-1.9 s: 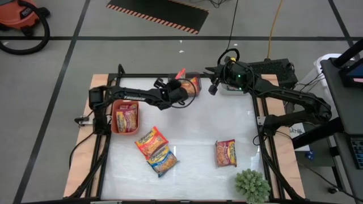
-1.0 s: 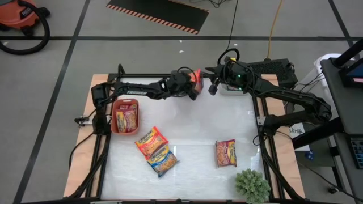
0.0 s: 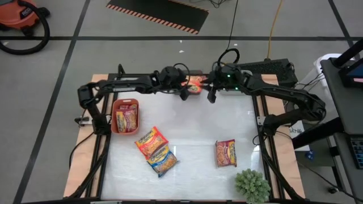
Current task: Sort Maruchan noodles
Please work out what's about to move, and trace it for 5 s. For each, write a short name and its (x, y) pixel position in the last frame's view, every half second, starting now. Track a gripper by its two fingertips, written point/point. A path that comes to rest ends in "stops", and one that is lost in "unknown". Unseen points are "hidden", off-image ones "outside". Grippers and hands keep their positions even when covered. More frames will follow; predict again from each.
robot's left gripper: (187, 81)/(191, 87) (173, 92)/(177, 97) (172, 104)/(174, 111) (174, 104)/(176, 110) (175, 105)/(177, 112) (176, 115)/(178, 122) (175, 125)/(176, 132) (172, 138)/(172, 146) (158, 156)/(159, 164) (145, 158)/(146, 166) (147, 159)/(148, 166)
robot's right gripper: (199, 86)/(200, 82) (194, 92)/(194, 92) (196, 83)/(196, 83) (194, 74)/(194, 74) (197, 81)/(197, 81) (193, 85)/(193, 85) (199, 99)/(199, 99) (201, 125)/(201, 125) (204, 143)/(204, 143) (203, 147)/(203, 147) (202, 146)/(202, 146)

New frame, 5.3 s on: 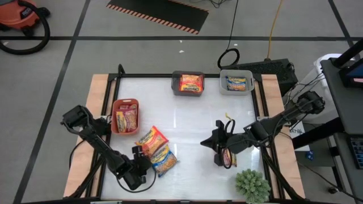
blue noodle packet: (162, 161) (164, 161) (167, 157) (171, 148) (172, 146) (172, 145) (172, 143) (176, 132) (190, 107) (210, 78) (224, 69)
robot's left gripper: (149, 158)/(150, 165) (153, 158)/(154, 161) (158, 151)/(158, 151) (166, 140)/(166, 140) (167, 139)/(167, 139) (167, 138)/(167, 139) (168, 139)/(168, 139) (165, 130)/(166, 135) (157, 112)/(159, 119) (165, 113)/(166, 120) (167, 111)/(167, 117)
robot's right gripper: (201, 143)/(201, 143) (201, 143)/(201, 143) (197, 142)/(197, 142) (188, 143)/(188, 141) (180, 148)/(181, 139) (177, 150)/(178, 140) (177, 148)/(177, 144) (182, 136)/(182, 132) (197, 111)/(197, 106) (219, 80)/(220, 75) (229, 68)/(231, 64)

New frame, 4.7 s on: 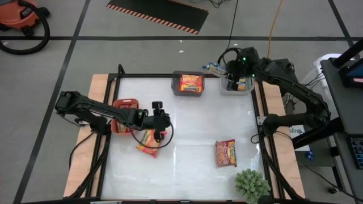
blue noodle packet: (216, 69) (229, 69) (233, 76) (235, 80) (236, 80) stops
robot's left gripper: (169, 114)/(169, 121) (167, 112)/(167, 118) (169, 113)/(169, 120) (168, 115)/(168, 122) (168, 115)/(167, 122) (168, 115)/(167, 122) (168, 115)/(167, 122) (168, 115)/(167, 122) (168, 115)/(168, 122) (168, 117)/(167, 123) (167, 124)/(166, 131)
robot's right gripper: (224, 73)/(225, 69) (234, 72)/(236, 69) (239, 80)/(241, 76) (241, 84)/(242, 81) (241, 81)/(244, 74) (240, 73)/(243, 68) (235, 72)/(236, 72) (237, 81)/(237, 81) (235, 85)/(236, 85) (235, 83)/(235, 83) (219, 98)/(219, 98)

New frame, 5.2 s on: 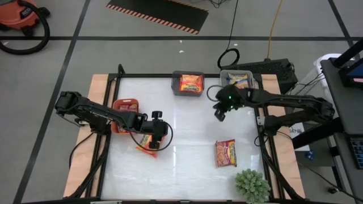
red-orange noodle packet: (151, 141) (151, 141) (151, 141) (151, 141) (151, 141) (151, 141) (161, 123) (170, 95) (174, 77) (176, 72) (179, 72)
robot's left gripper: (166, 127)/(165, 134) (159, 132)/(158, 139) (148, 133)/(148, 140) (147, 136)/(146, 143) (147, 136)/(147, 143) (148, 136)/(147, 142) (148, 136)/(147, 142) (152, 135)/(152, 142) (155, 131)/(154, 138) (156, 126)/(155, 133) (160, 120)/(159, 127)
robot's right gripper: (213, 107)/(214, 107) (194, 116)/(194, 115) (175, 127)/(174, 124) (165, 135)/(165, 128) (165, 138)/(163, 132) (163, 135)/(163, 134) (167, 116)/(167, 116) (175, 84)/(175, 84) (178, 66)/(178, 66) (179, 60)/(179, 60) (180, 65)/(180, 65)

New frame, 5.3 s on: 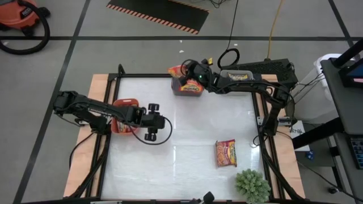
red-orange noodle packet: (181, 72) (185, 73) (189, 73) (193, 74) (192, 76) (192, 78) (192, 80) (192, 80) (192, 81) (191, 81) (190, 83)
robot's left gripper: (161, 119)/(160, 125) (163, 112)/(163, 119) (167, 111)/(167, 118) (167, 111)/(168, 118) (167, 111)/(168, 118) (168, 110)/(169, 117) stops
robot's right gripper: (184, 65)/(184, 65) (190, 71)/(190, 71) (201, 71)/(201, 71) (206, 73)/(206, 73) (207, 78)/(207, 78) (203, 84)/(203, 84) (197, 87)/(197, 87) (198, 88)/(200, 86) (202, 81)/(205, 78) (197, 81)/(198, 81) (191, 84)/(191, 84)

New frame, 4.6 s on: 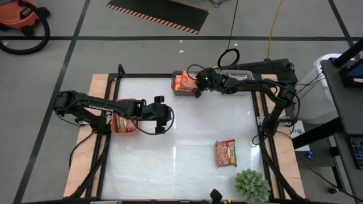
robot's left gripper: (171, 111)/(171, 118) (171, 111)/(171, 118) (172, 115)/(172, 122) (174, 117)/(174, 124) (171, 122)/(171, 129) (170, 127)/(170, 134) (170, 129)/(170, 136) (171, 129)/(171, 136) (170, 132)/(170, 140) (169, 140)/(169, 147) (169, 140)/(169, 147)
robot's right gripper: (195, 83)/(195, 82) (192, 87)/(192, 87) (196, 104)/(196, 104) (188, 100)/(188, 100) (191, 91)/(191, 91) (194, 86)/(194, 86) (200, 94)/(200, 94) (202, 123)/(202, 123) (214, 136)/(216, 134) (214, 144)/(216, 142) (204, 149)/(205, 147)

